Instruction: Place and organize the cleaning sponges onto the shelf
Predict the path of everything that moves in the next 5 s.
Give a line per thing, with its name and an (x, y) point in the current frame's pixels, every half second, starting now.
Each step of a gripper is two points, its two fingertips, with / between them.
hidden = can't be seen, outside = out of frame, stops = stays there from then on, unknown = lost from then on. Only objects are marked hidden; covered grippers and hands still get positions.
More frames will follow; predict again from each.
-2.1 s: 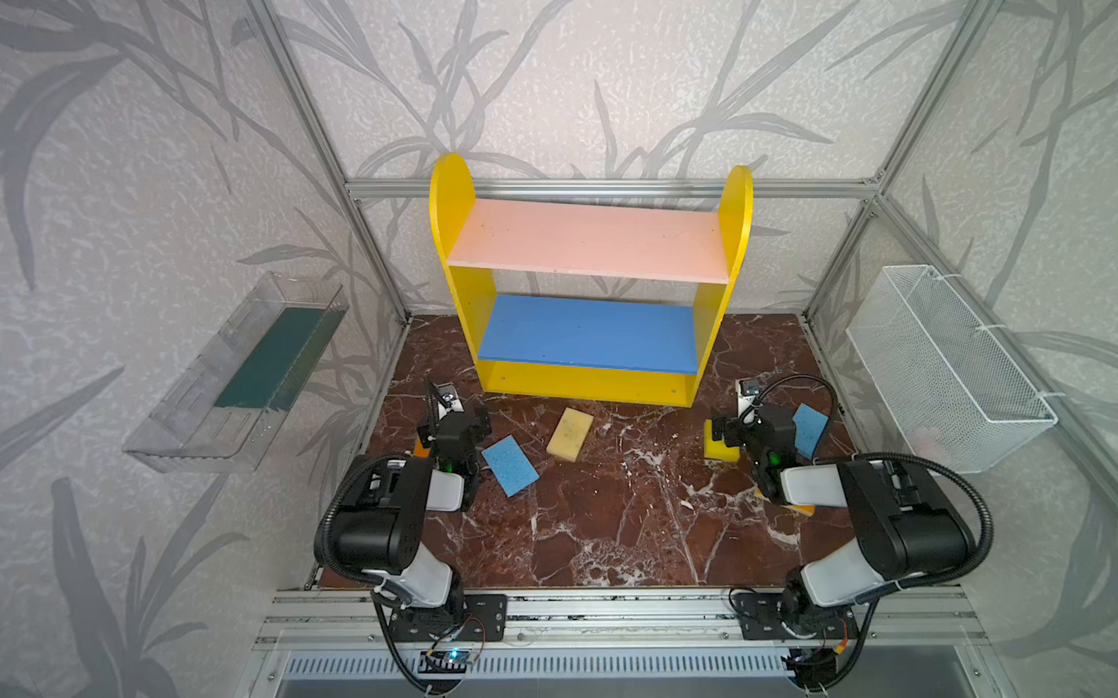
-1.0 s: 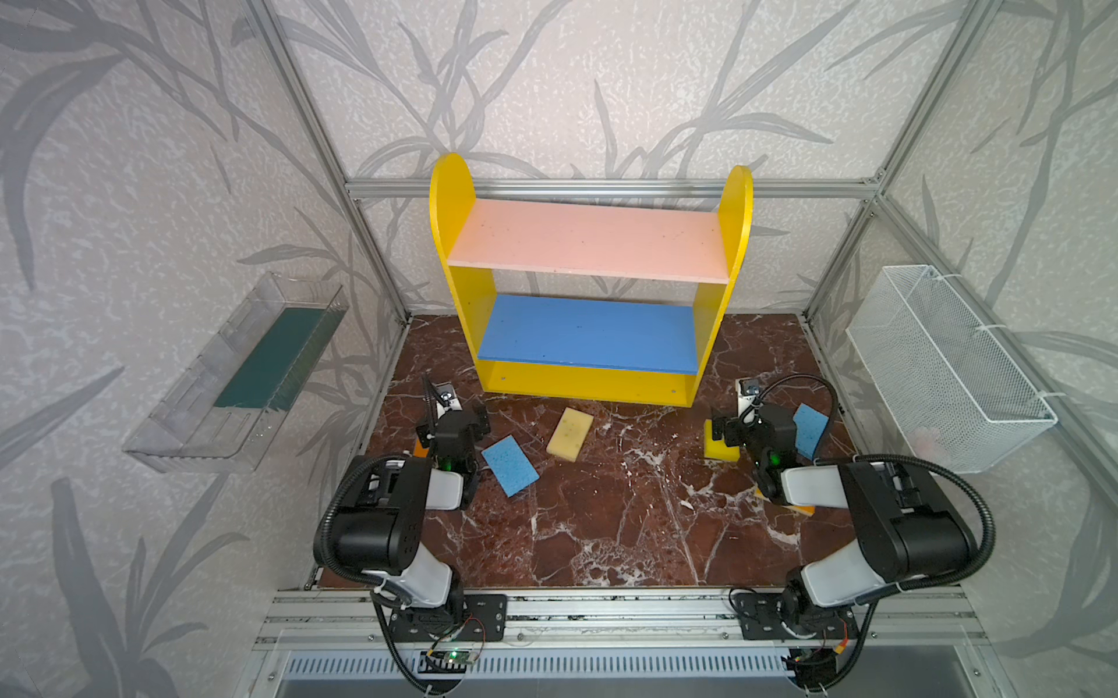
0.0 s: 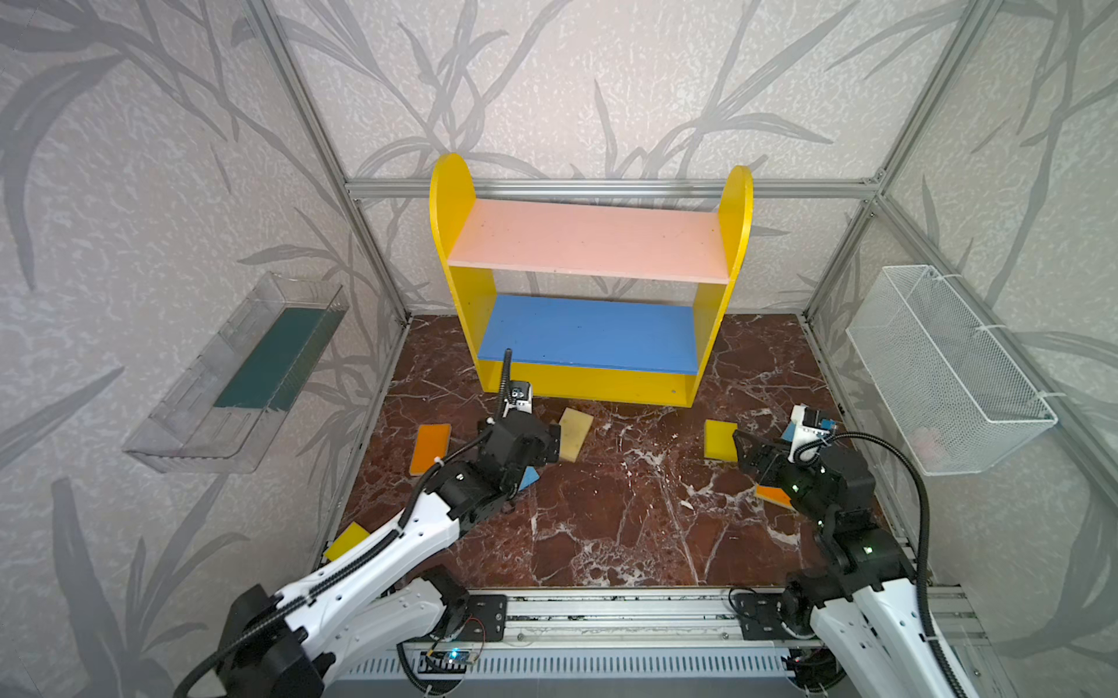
orange sponge with tan back: (570, 435) (570, 435) (571, 435) (579, 431) (588, 427) (617, 421) (639, 389) (660, 389) stops
robot's left gripper: (502, 418)/(550, 422) (543, 424)/(586, 434) (546, 429)/(586, 435) (552, 442)/(588, 448) (561, 446)/(586, 450) (605, 435)/(625, 434) (636, 404)/(646, 405) (656, 401)/(661, 407) (661, 400)/(668, 405) (607, 389)/(638, 400) (620, 399)/(652, 418)
robot's right gripper: (734, 433)/(768, 439) (714, 459)/(747, 464) (708, 465)/(740, 469) (702, 466)/(732, 469) (697, 465)/(724, 465) (685, 431)/(696, 429) (667, 404)/(664, 389) (659, 385)/(654, 371) (654, 374)/(651, 366) (662, 365)/(670, 367) (661, 370)/(672, 376)

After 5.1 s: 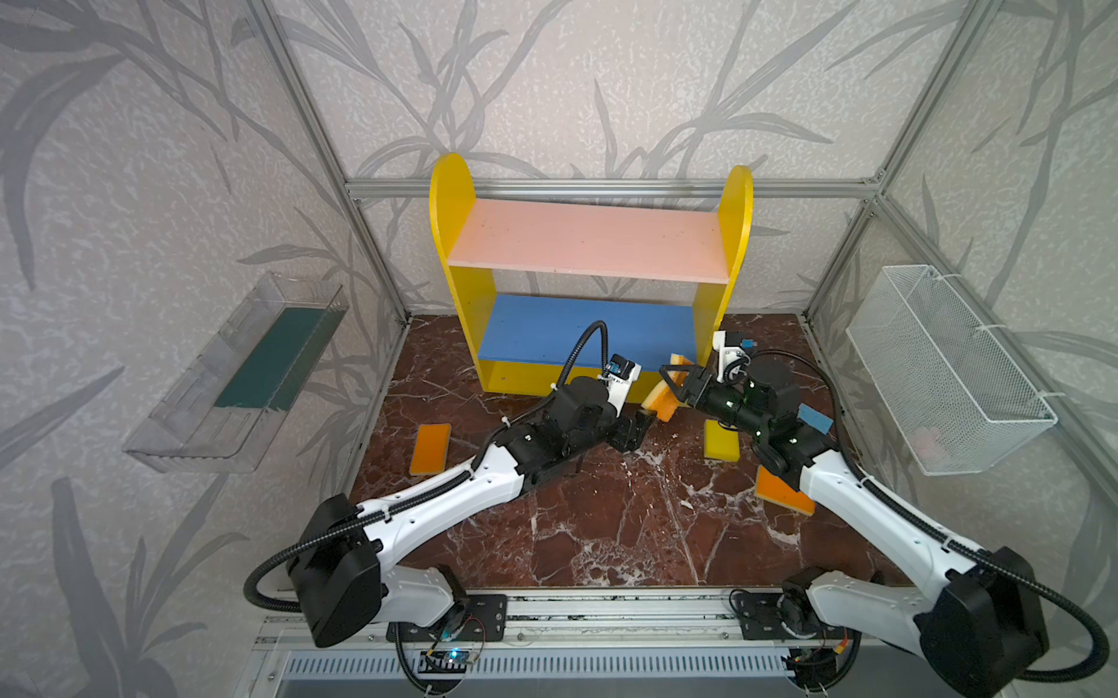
orange sponge with tan back: (667, 387) (671, 375) (645, 360) (634, 344) (651, 335) (668, 332) (677, 334) (683, 338) (679, 344) stops
robot's left gripper: (625, 397)/(654, 414) (656, 394)/(657, 395) (619, 387)/(620, 387) (628, 373)/(629, 373) (645, 353)/(646, 352) (667, 348)/(668, 348) (677, 352)/(677, 352) (683, 357)/(686, 354) (682, 367)/(696, 351) (675, 385)/(696, 361) (656, 390)/(670, 381)
robot's right gripper: (660, 369)/(672, 374) (662, 358)/(678, 367) (681, 358)/(704, 370) (703, 385)/(732, 393) (706, 405)/(738, 413) (705, 423)/(738, 430) (706, 429)/(739, 437) stops

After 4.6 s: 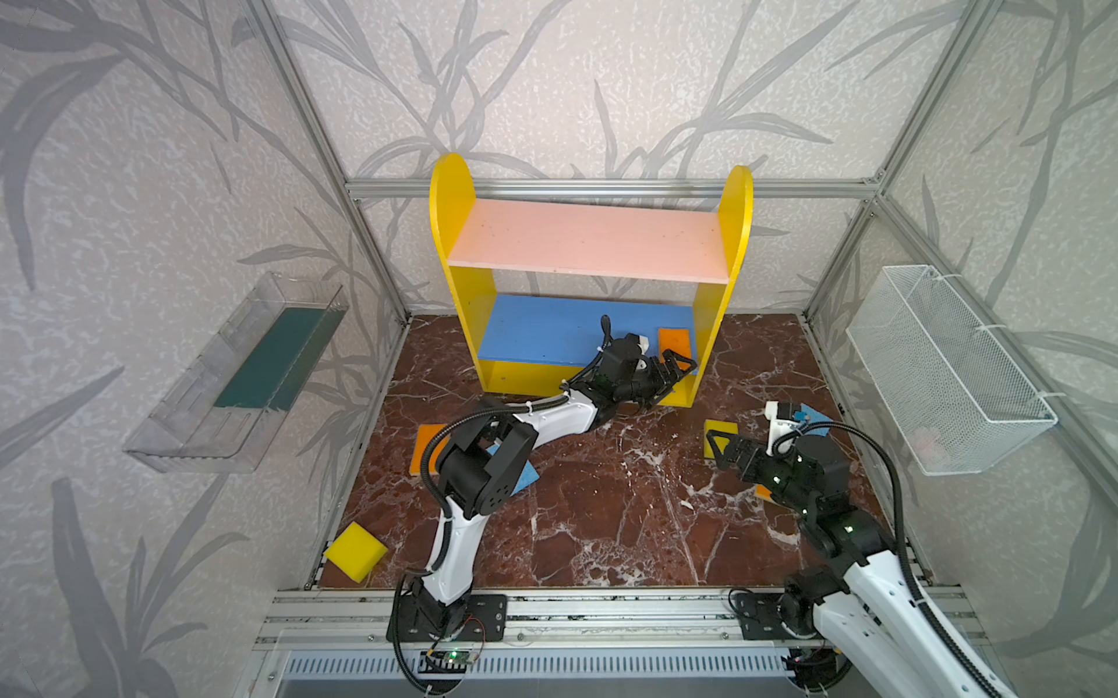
robot's left gripper: (673, 388)/(696, 365) (659, 381)/(663, 378) (664, 380)/(665, 380) (671, 370)/(671, 369) (668, 372)/(669, 372) (658, 358)/(658, 358) (656, 348)/(657, 347) (663, 348)/(663, 347) (663, 350)/(666, 349) (624, 362)/(649, 354) (600, 410)/(626, 404)
robot's right gripper: (709, 433)/(742, 440) (710, 434)/(743, 441) (711, 434)/(743, 441) (710, 435)/(743, 442) (710, 436)/(743, 443) (710, 436)/(743, 443) (709, 437)/(742, 444) (709, 439)/(742, 446) (709, 439)/(742, 446) (711, 447)/(742, 455) (738, 445)/(762, 459)

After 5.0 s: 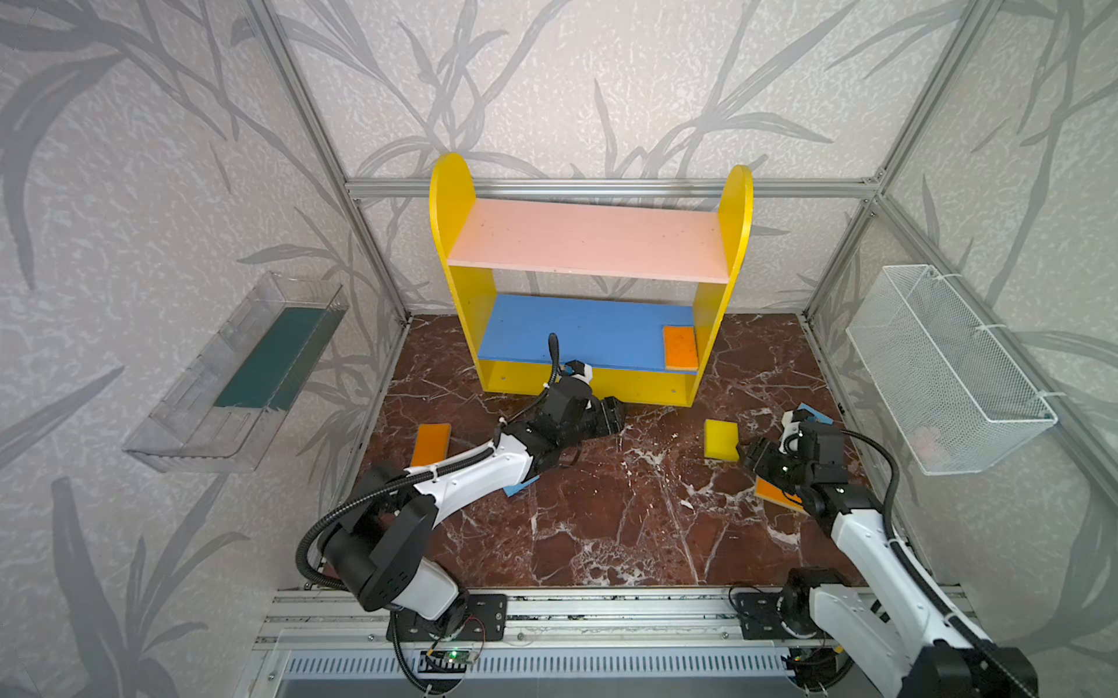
yellow sponge: (720, 440) (720, 440) (717, 437) (698, 435) (676, 434) (675, 428) (670, 425) (668, 426) (667, 426) (669, 424) (658, 421)
robot's left gripper: (600, 414)/(626, 408) (595, 435)/(628, 428) (609, 447)/(639, 442) (638, 452)/(655, 450) (648, 458)/(663, 456) (651, 463)/(665, 462) (652, 455)/(668, 452) (652, 444)/(661, 441) (654, 441)/(665, 437) (660, 437)/(660, 437) (648, 434)/(648, 434)
robot's right gripper: (738, 445)/(761, 459) (731, 440)/(745, 450) (729, 443)/(735, 447) (713, 438)/(715, 439) (691, 440)/(692, 441) (689, 433)/(691, 434) (685, 432)/(686, 433) (684, 432)/(685, 433) (681, 435)/(682, 436) (681, 434)/(682, 435) (681, 426)/(699, 437)

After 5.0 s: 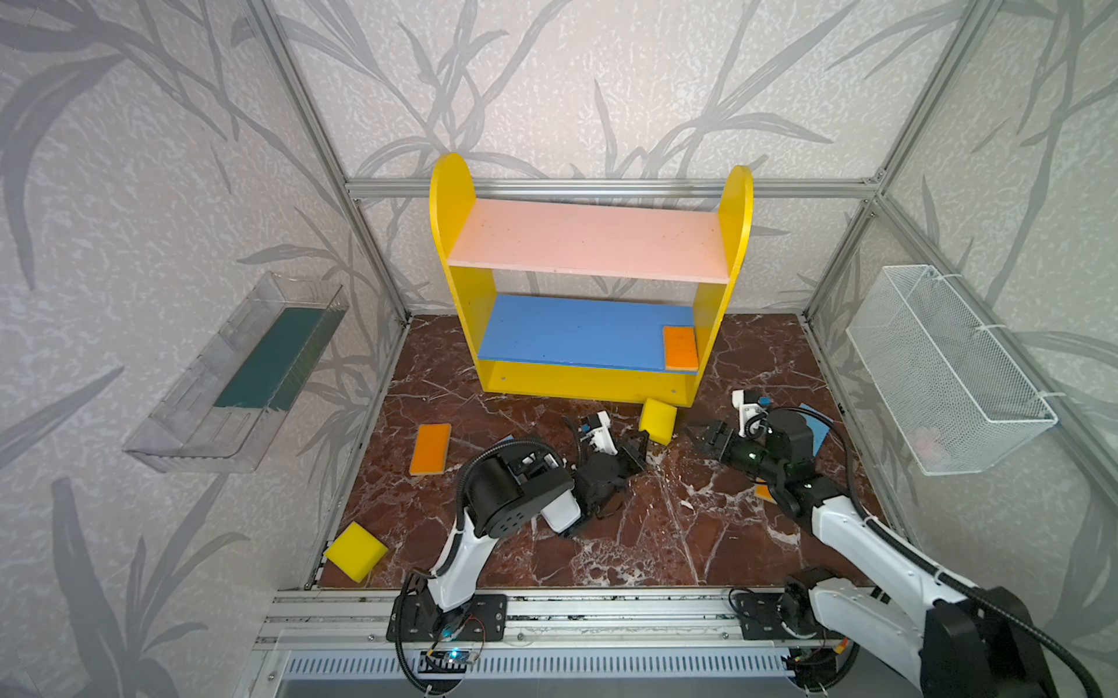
yellow sponge: (657, 421) (660, 399) (665, 390) stops
robot's left gripper: (647, 434)/(647, 434) (650, 412)/(650, 411) (654, 400)/(655, 400) (664, 392)/(664, 391) (668, 395)/(668, 394) (667, 394)/(670, 391) (663, 399)/(672, 391) (663, 405)/(678, 391) stops
robot's right gripper: (683, 425)/(701, 435) (702, 430)/(722, 441) (702, 431)/(722, 442) (702, 431)/(723, 442) (702, 431)/(723, 442) (702, 431)/(723, 442) (703, 432)/(725, 443) (705, 432)/(727, 443) (704, 437)/(705, 438) (673, 424)/(674, 426) (665, 409)/(666, 410)

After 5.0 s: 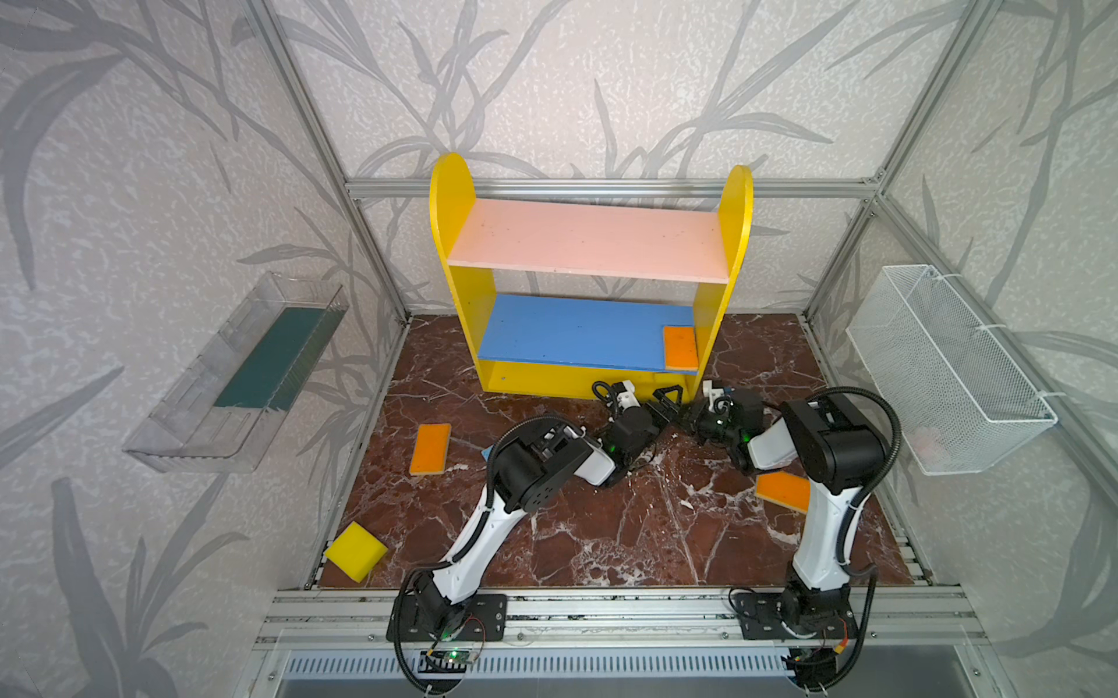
blue sponge: (510, 464) hidden hidden hidden (510, 464) (510, 464) (510, 464) (507, 464) (505, 466) (542, 479) (544, 480)
robot's left gripper: (663, 409)/(679, 388) (659, 411)/(675, 390) (651, 417)/(664, 401) (638, 421)/(639, 420) (620, 418)/(624, 416) (508, 454)/(546, 440) (468, 485)/(506, 465) (466, 489)/(504, 469) (464, 491)/(502, 474) (484, 465)/(519, 455) (513, 451)/(547, 444)
robot's right gripper: (665, 409)/(666, 410) (666, 404)/(666, 405) (666, 405)/(666, 406) (671, 402)/(674, 410) (688, 411)/(701, 420) (624, 463)/(645, 457) (530, 482)/(550, 470) (519, 483)/(534, 475) (525, 479)/(527, 478) (546, 461)/(548, 460) (564, 455)/(579, 444)

